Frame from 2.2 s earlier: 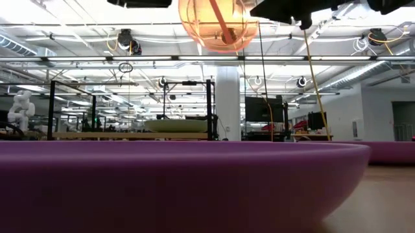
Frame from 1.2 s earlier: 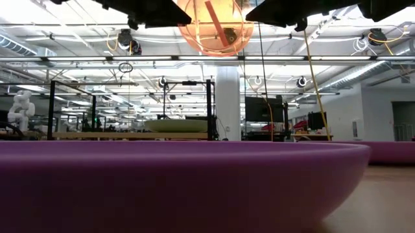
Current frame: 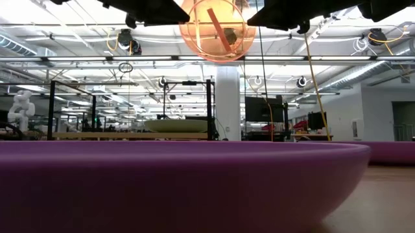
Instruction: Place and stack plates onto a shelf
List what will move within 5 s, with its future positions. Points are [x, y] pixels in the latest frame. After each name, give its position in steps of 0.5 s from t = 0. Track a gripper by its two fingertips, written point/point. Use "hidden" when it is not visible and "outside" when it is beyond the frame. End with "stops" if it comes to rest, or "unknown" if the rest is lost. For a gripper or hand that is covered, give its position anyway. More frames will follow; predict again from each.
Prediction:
translucent orange plate: [218, 25] [217, 25] [214, 33] [204, 42] [173, 54] [142, 66] [113, 86] [110, 97] [110, 100] [111, 104] [111, 107]
robot's left gripper: [184, 20]/[188, 18] [185, 22]/[185, 22] [184, 25]/[184, 25] [178, 35]/[178, 35] [138, 34]/[138, 34] [116, 54]/[116, 54] [90, 73]/[90, 73] [91, 83]/[91, 83] [90, 83]/[91, 83] [89, 91]/[89, 91] [80, 104]/[80, 104]
robot's right gripper: [249, 23]/[249, 23] [249, 23]/[249, 23] [245, 20]/[252, 25] [235, 1]/[243, 14] outside outside outside outside outside stops

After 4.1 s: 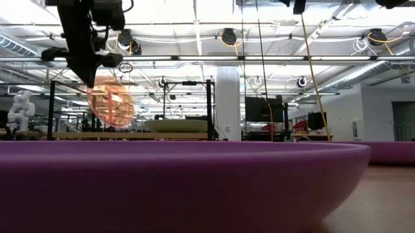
translucent orange plate: [110, 102] [111, 105] [112, 108] [112, 112] [113, 120] [113, 128] stops
robot's left gripper: [90, 88]/[90, 88] [86, 95]/[86, 95] [83, 103]/[83, 103] [92, 103]/[92, 103] [88, 104]/[93, 104] [89, 104]/[94, 104] [104, 110]/[109, 110] [112, 123]/[117, 123] [111, 123]/[116, 123] [119, 123]/[124, 123] [123, 112]/[127, 112]
robot's right gripper: outside outside outside outside outside outside outside outside outside outside outside/[251, 2]

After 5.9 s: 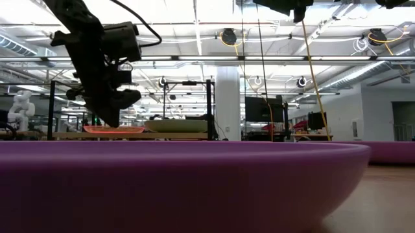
robot's left gripper: [113, 125]/[117, 126] [110, 125]/[114, 126] [122, 122]/[126, 123] [120, 123]/[123, 124] [119, 122]/[122, 123] [113, 126]/[116, 128] [124, 116]/[127, 117] [147, 92]/[149, 93] [142, 75]/[143, 76] [122, 59]/[122, 57] [115, 47]/[115, 44]
robot's right gripper: outside/[251, 2] outside/[251, 2] outside/[251, 2] outside/[251, 1] outside/[251, 1] outside/[251, 0] outside/[251, 0] outside/[248, 2] [246, 4]/[246, 22] [245, 38]/[242, 50] [292, 77]/[276, 82]

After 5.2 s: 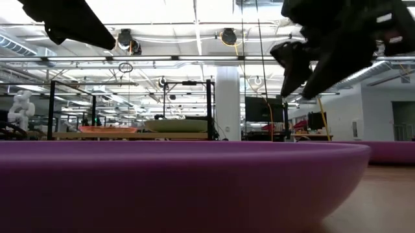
pink plate: hidden hidden hidden [208, 119] [188, 59] [181, 29] [175, 33] [163, 62] [160, 81] [167, 93] [172, 99]
robot's left gripper: [115, 47]/[115, 44] [115, 47]/[115, 44] [115, 47]/[115, 44] [116, 49]/[116, 46] [97, 20]/[95, 18] [92, 41]/[90, 39] stops
robot's right gripper: [290, 95]/[274, 96] [271, 135]/[256, 129] [257, 146]/[255, 145] [236, 112]/[236, 112] [210, 55]/[210, 55] [197, 33]/[197, 33] [187, 39]/[187, 39] [174, 67]/[174, 67] [173, 83]/[173, 83] [177, 92]/[177, 92] [182, 100]/[182, 100]

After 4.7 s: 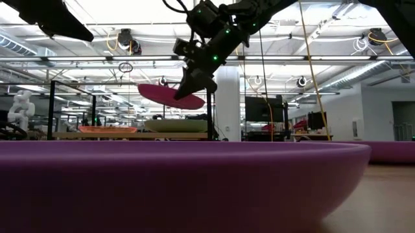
pink plate: [171, 96] [173, 101] [174, 106] [175, 119] stops
robot's left gripper: [93, 39]/[93, 38] [93, 39]/[93, 38] [93, 39]/[93, 38] [93, 40]/[92, 38] [93, 40]/[92, 38] [91, 41]/[90, 38] [87, 46]/[85, 44] [88, 63]/[87, 61] [93, 65]/[91, 64] [100, 65]/[99, 64] [102, 65]/[101, 65]
robot's right gripper: [180, 95]/[180, 95] [184, 103]/[184, 103] [184, 103]/[184, 102] [184, 103]/[184, 101] [179, 82]/[179, 80] [190, 59]/[190, 59] [209, 59]/[209, 60] [249, 83]/[247, 83] [293, 91]/[293, 90] [303, 107]/[305, 106] [301, 114]/[304, 113]

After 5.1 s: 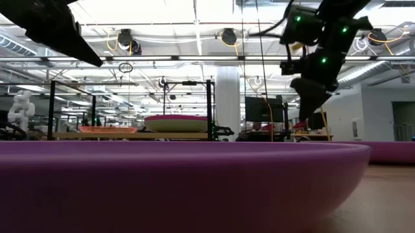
translucent green plate: hidden hidden hidden hidden hidden hidden hidden hidden [294, 127] [270, 124] [232, 108]
robot's left gripper: [103, 64]/[102, 63] [103, 64]/[102, 64] [103, 64]/[102, 64] [103, 64]/[102, 63] [103, 64]/[102, 64] [102, 64]/[101, 63] [101, 63]/[99, 63] [101, 63]/[100, 62] [98, 74]/[96, 73] [105, 72]/[104, 71] [118, 49]/[115, 48]
robot's right gripper: [301, 118]/[304, 117] [302, 126]/[309, 125] [308, 134]/[317, 132] [314, 142]/[323, 139] [316, 143]/[324, 140] [319, 149]/[325, 146] [323, 148]/[323, 148] [310, 139]/[310, 139] [290, 121]/[290, 121] [276, 115]/[276, 115] [258, 93]/[258, 93]

